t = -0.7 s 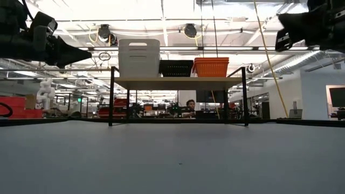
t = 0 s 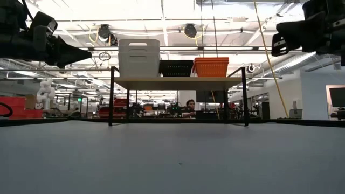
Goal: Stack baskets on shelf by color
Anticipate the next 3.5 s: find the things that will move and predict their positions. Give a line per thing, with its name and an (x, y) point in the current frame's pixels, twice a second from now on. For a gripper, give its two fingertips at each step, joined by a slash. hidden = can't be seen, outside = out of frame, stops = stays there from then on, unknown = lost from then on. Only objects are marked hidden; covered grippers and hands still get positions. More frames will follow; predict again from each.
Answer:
robot's right gripper: (280, 32)/(279, 32) (294, 10)/(294, 11) (271, 38)/(271, 38) (271, 46)/(270, 46) stops

